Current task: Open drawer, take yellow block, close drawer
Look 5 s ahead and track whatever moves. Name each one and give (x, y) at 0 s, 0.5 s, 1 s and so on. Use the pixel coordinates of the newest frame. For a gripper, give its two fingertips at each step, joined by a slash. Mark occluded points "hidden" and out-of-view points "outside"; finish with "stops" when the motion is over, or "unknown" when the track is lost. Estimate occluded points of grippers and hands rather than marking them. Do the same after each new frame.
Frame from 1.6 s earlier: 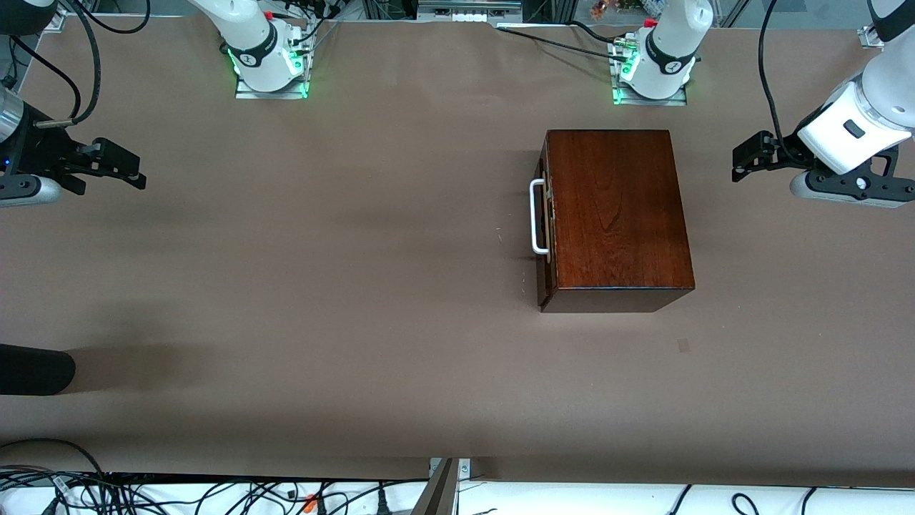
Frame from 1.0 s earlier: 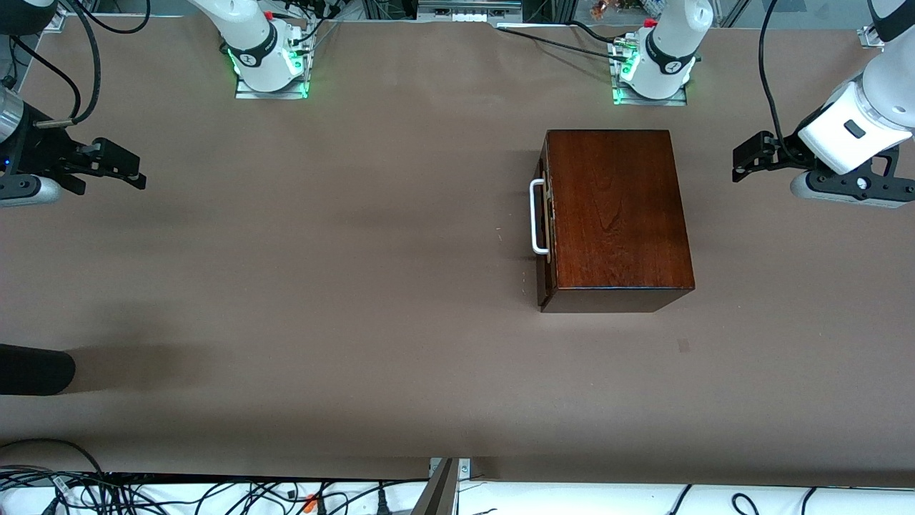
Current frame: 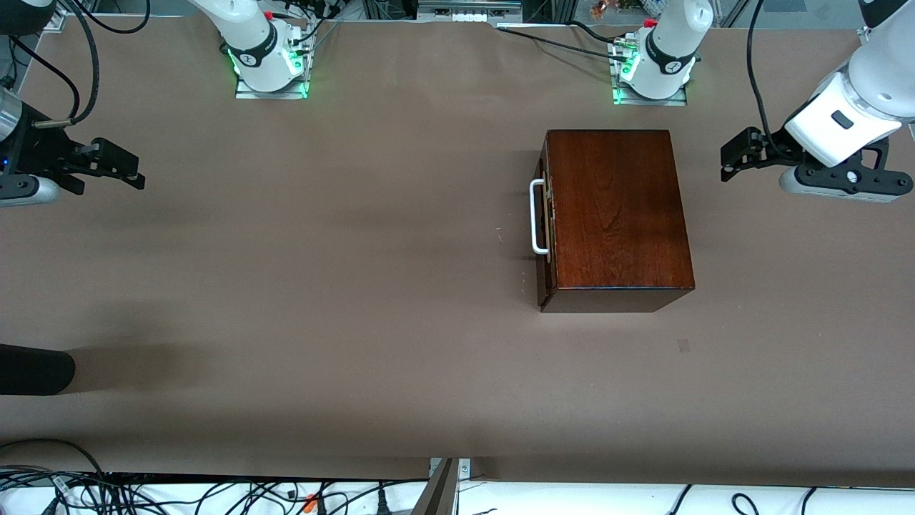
wooden drawer with white handle: (606, 217) (606, 217) (606, 217) (606, 217) (606, 217) (606, 217) (606, 217) (606, 217) (604, 217) (597, 217) (588, 217)
robot's left gripper: (723, 176)/(782, 182) (611, 159)/(667, 159) (512, 156)/(564, 154) (486, 182)/(532, 180) (494, 201)/(536, 201) (499, 210)/(540, 210) (501, 220)/(540, 217) (498, 223)/(537, 219) (494, 221)/(533, 218) (485, 219)/(524, 216) (477, 219)/(516, 216)

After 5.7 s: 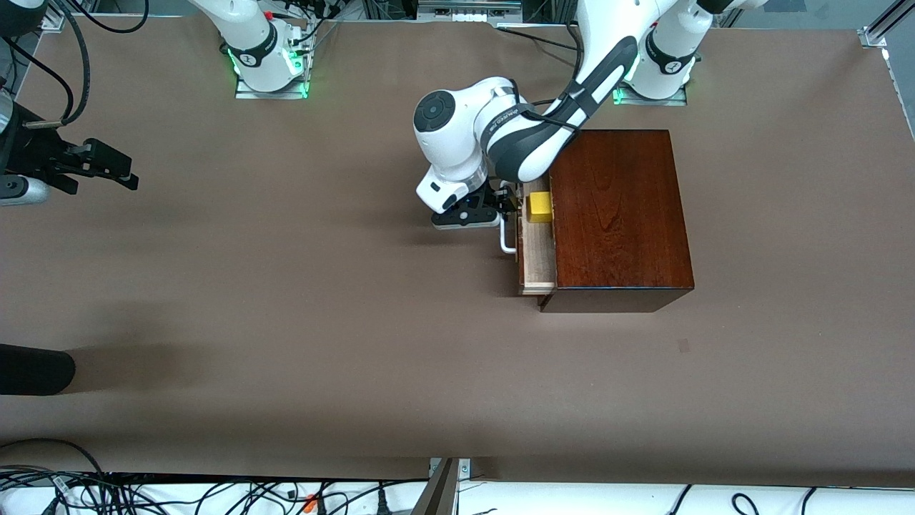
wooden drawer with white handle: (576, 217) (565, 217) (555, 217) (544, 217) (535, 217) stops
yellow block: (540, 206) (530, 206) (520, 206) (508, 206) (501, 206) (498, 206) stops
robot's left gripper: (464, 219)/(503, 216) (454, 212)/(492, 210) (447, 211)/(485, 209) (431, 209)/(470, 208) (423, 209)/(462, 208) (415, 200)/(456, 199) (467, 183)/(516, 183) (555, 197)/(609, 194) (631, 206)/(687, 205) (720, 191)/(778, 197) (739, 190)/(796, 197)
robot's right gripper: (78, 188)/(134, 185) (77, 188)/(133, 185) (77, 188)/(133, 185) (77, 188)/(133, 185) (77, 188)/(133, 185) (77, 188)/(133, 185) (78, 188)/(134, 185) (98, 193)/(154, 187) (167, 197)/(221, 183) (293, 178)/(338, 150) (427, 201)/(450, 161)

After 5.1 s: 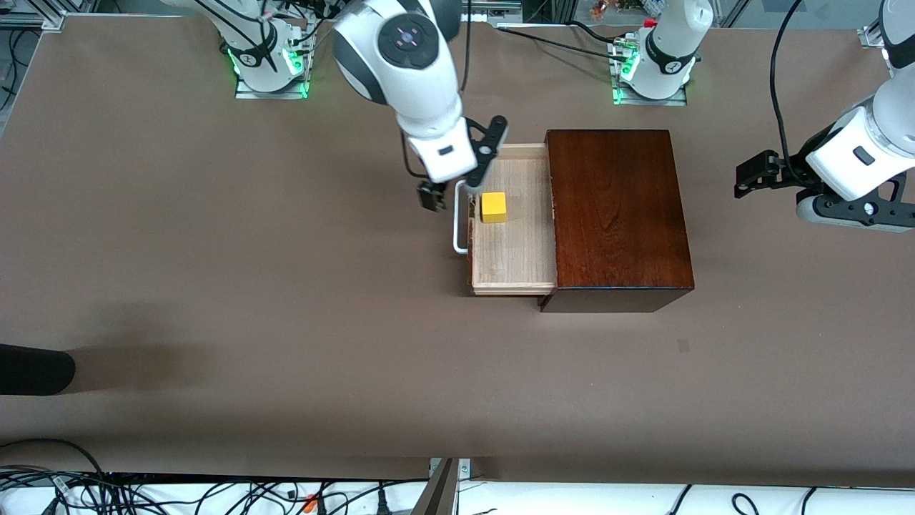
yellow block: (493, 206) (493, 206) (493, 206) (493, 206) (491, 207) (484, 208) (478, 209) (439, 222) (344, 255) (272, 276) (242, 268)
robot's left gripper: (738, 192)/(795, 199) (740, 193)/(799, 200) (741, 193)/(799, 199) (741, 192)/(800, 199) (741, 193)/(800, 199) (741, 193)/(800, 199) (741, 193)/(800, 199) (741, 193)/(799, 199) (740, 192)/(798, 199) (673, 178)/(729, 194) (570, 166)/(618, 193)
robot's right gripper: (440, 206)/(460, 166) (488, 212)/(493, 173) (491, 223)/(491, 186) (491, 227)/(491, 191) (490, 228)/(489, 194) (492, 224)/(492, 203) (487, 217)/(488, 195) (430, 236)/(437, 211) (323, 277)/(339, 252) (245, 279)/(267, 256) (218, 269)/(241, 255)

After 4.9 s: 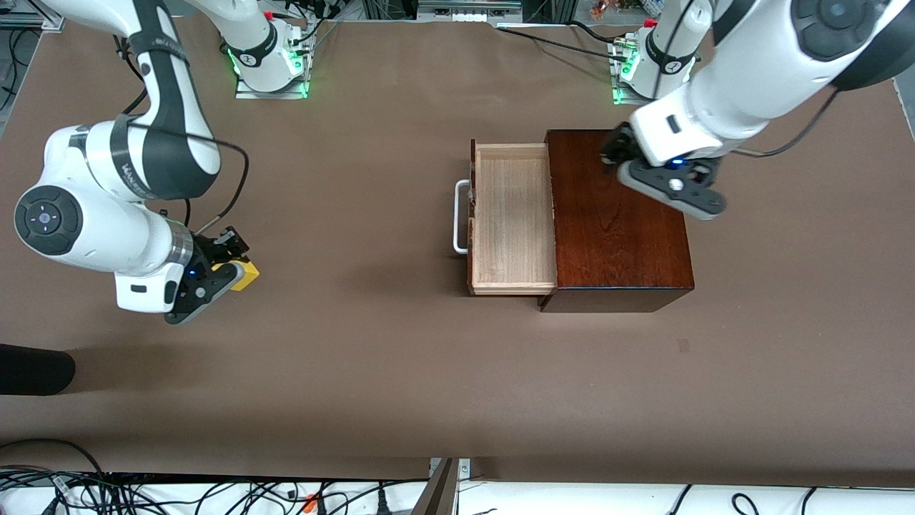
wooden drawer with white handle: (530, 217) (530, 217) (530, 217) (530, 217) (530, 217) (531, 217) (535, 217) (552, 217) (578, 217) (598, 217) (606, 217)
yellow block: (243, 275) (246, 261) (254, 260) (258, 260) (254, 261) stops
robot's left gripper: (605, 169)/(656, 192) (485, 150)/(523, 184) (448, 151)/(461, 190) (449, 167)/(446, 203) (458, 184)/(454, 219) (466, 193)/(464, 230) (473, 191)/(471, 227) (499, 193)/(500, 231) (510, 194)/(512, 232) (537, 196)/(543, 234) (539, 199)/(547, 237)
robot's right gripper: (220, 277)/(243, 259) (227, 261)/(249, 251) (239, 257)/(261, 251) (243, 260)/(264, 256) (237, 260)/(259, 257) (208, 272)/(247, 266) (163, 243)/(209, 235) (110, 203)/(163, 191) (85, 194)/(143, 183) (77, 191)/(136, 181) (74, 191)/(134, 181)

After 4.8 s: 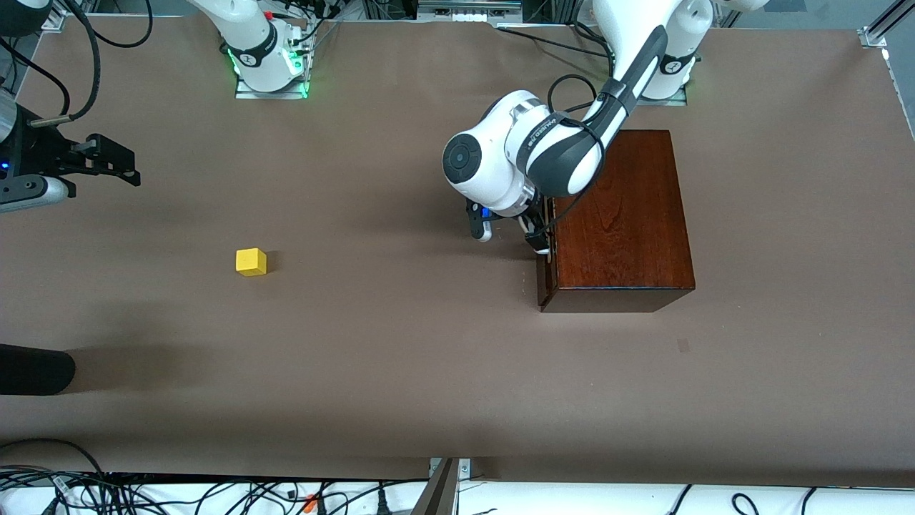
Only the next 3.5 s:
robot's left gripper: (541, 197)/(548, 236) (517, 199)/(531, 235) (476, 179)/(513, 202) (559, 187)/(616, 196) (656, 178)/(718, 179) (724, 176)/(785, 174) (734, 178)/(795, 182) (744, 181)/(805, 184)

